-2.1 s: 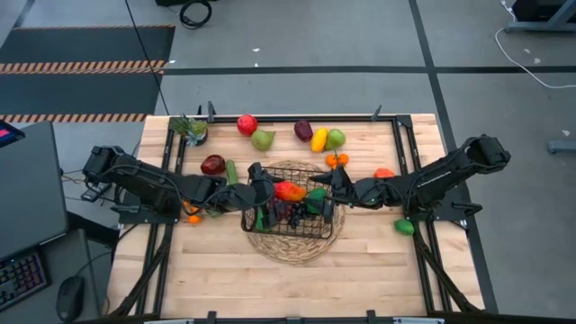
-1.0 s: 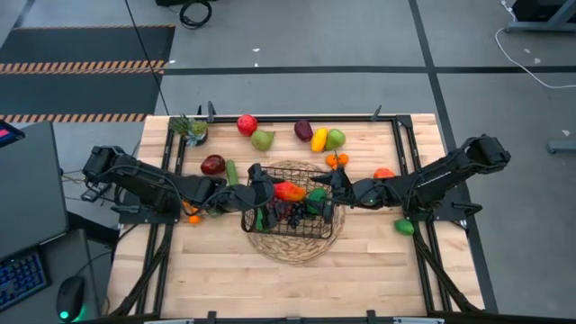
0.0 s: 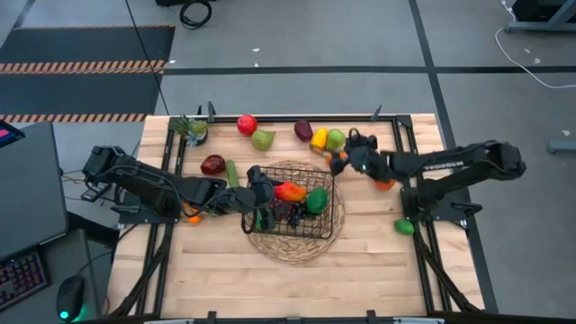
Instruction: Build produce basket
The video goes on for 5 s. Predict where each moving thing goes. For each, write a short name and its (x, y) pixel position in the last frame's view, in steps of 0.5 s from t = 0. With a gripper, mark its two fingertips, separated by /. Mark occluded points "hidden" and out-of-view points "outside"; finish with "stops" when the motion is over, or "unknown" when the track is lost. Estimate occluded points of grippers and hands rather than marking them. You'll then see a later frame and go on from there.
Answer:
small orange fruit cluster: (337, 161) (337, 161) (343, 171) (343, 163) (330, 164) (313, 186) (302, 202) (291, 218) (287, 224) stops
robot's right gripper: (330, 149)/(346, 140) (331, 164)/(346, 155) (335, 166)/(346, 159) (340, 155)/(346, 150) (323, 152)/(327, 144) (301, 186)/(304, 175) (299, 190)/(307, 170) (333, 155)/(351, 143) (360, 167)/(378, 160) (371, 181)/(389, 174) (374, 183)/(393, 175)

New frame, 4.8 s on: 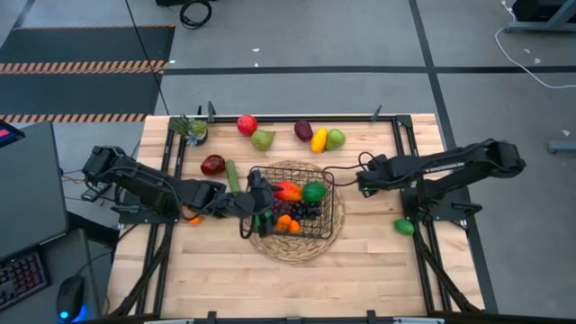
orange bell pepper: hidden hidden hidden (352, 171) (320, 187) (311, 212) (307, 223) stops
robot's left gripper: (284, 189)/(290, 212) (284, 194)/(289, 217) (284, 198)/(288, 221) (284, 198)/(288, 221) (282, 192)/(288, 214) (281, 192)/(287, 214) (254, 185)/(265, 203) (210, 157)/(227, 168) (209, 156)/(219, 173) (202, 158)/(212, 174) (209, 157)/(218, 172)
robot's right gripper: (373, 184)/(391, 177) (377, 183)/(395, 176) (376, 181)/(389, 175) (346, 173)/(358, 164) (313, 199)/(322, 185) (304, 216)/(312, 195) (305, 191)/(319, 171) (305, 188)/(318, 167) (312, 196)/(325, 175) (315, 193)/(328, 172) (317, 183)/(331, 163)

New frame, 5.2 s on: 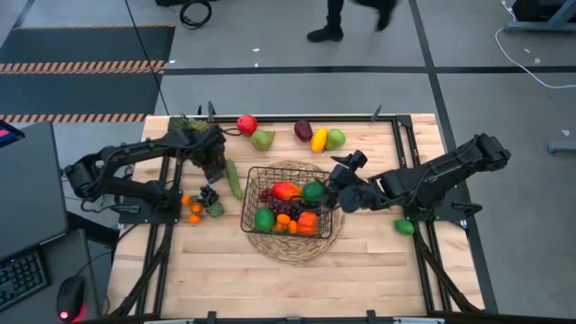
dark red apple: (213, 166) (216, 161) (218, 157) (225, 157) (248, 170) (271, 183) (271, 186) (271, 193) (273, 201) stops
robot's left gripper: (207, 156)/(216, 170) (210, 155)/(219, 169) (214, 159)/(222, 169) (214, 145)/(224, 157) (247, 166)/(254, 181) (260, 179)/(266, 195) (258, 181)/(266, 196) (258, 182)/(265, 204) (240, 174)/(249, 198) (221, 186)/(229, 210) (207, 197)/(216, 220)
robot's right gripper: (316, 178)/(331, 158) (316, 175)/(330, 156) (317, 175)/(330, 157) (321, 175)/(334, 157) (332, 169)/(348, 153) (332, 170)/(347, 153) (331, 170)/(347, 154) (331, 170)/(346, 154) (331, 170)/(346, 154) stops

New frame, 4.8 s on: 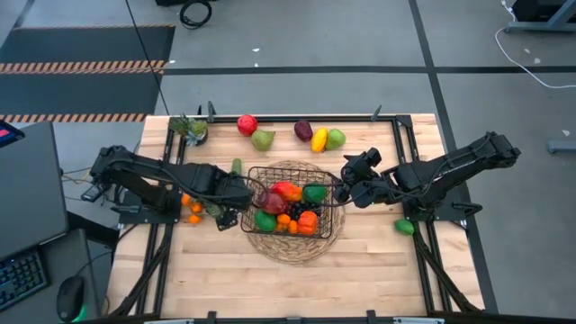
robot's left gripper: (219, 191)/(228, 214) (203, 211)/(214, 230) (206, 209)/(218, 227) (207, 192)/(222, 209) (200, 193)/(216, 208) (204, 195)/(221, 208) (206, 197)/(223, 210) (208, 202)/(221, 213) (212, 199)/(223, 210) (209, 204)/(219, 215) (213, 206)/(221, 214)
robot's right gripper: (329, 174)/(344, 157) (328, 174)/(343, 157) (327, 174)/(342, 158) (327, 175)/(342, 159) (326, 179)/(339, 162) (326, 181)/(339, 164) stops

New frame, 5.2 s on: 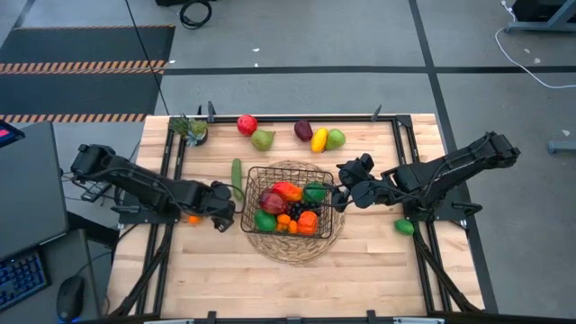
black grapes with leaf: hidden hidden (227, 185) (237, 193) (253, 206) (258, 211) stops
robot's left gripper: (218, 205)/(224, 212) (218, 206)/(218, 206) (213, 190)/(213, 190) (240, 188)/(240, 189) (255, 205)/(256, 206) (268, 202)/(271, 210) (257, 196)/(260, 206) (219, 190)/(225, 201) (200, 199)/(207, 207) (187, 205)/(195, 212) (185, 202)/(193, 209)

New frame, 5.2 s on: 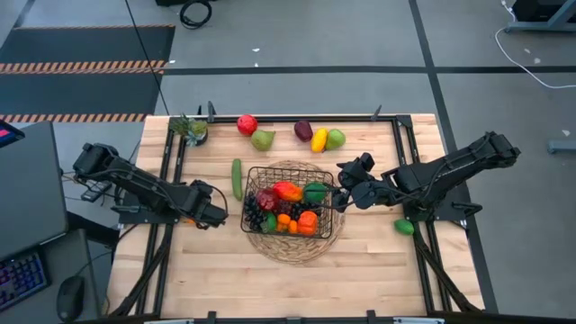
tangerine cluster with leaves: (192, 209) (192, 209) hidden hidden (274, 188) (282, 194) (293, 201) stops
robot's left gripper: (187, 203)/(194, 209) (192, 206)/(193, 207) (196, 207)/(196, 207) (214, 182)/(214, 182) (260, 183)/(261, 184) (272, 177)/(276, 187) (247, 144)/(255, 158) (223, 147)/(234, 153) (233, 165)/(243, 169) (229, 173)/(241, 177) (230, 174)/(238, 178)

